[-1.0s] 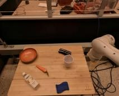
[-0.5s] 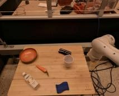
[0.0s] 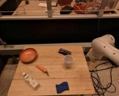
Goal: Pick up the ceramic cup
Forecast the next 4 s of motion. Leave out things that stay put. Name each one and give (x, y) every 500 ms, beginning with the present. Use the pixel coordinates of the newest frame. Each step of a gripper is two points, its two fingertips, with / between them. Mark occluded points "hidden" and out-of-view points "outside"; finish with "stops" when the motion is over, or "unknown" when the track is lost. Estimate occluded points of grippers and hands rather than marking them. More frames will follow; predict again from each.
translucent plastic cup: (68, 61) (68, 61) (69, 61) (69, 61) (70, 60) (71, 59) (70, 58) (70, 56) (70, 54)
robot's right gripper: (92, 69)/(88, 56) (92, 69)/(88, 56) (81, 68)/(76, 55) (77, 67)/(71, 56) (76, 67)/(70, 56) (76, 66)/(70, 56) (73, 64)/(70, 59) (71, 61)/(71, 60) (72, 59)/(71, 58)

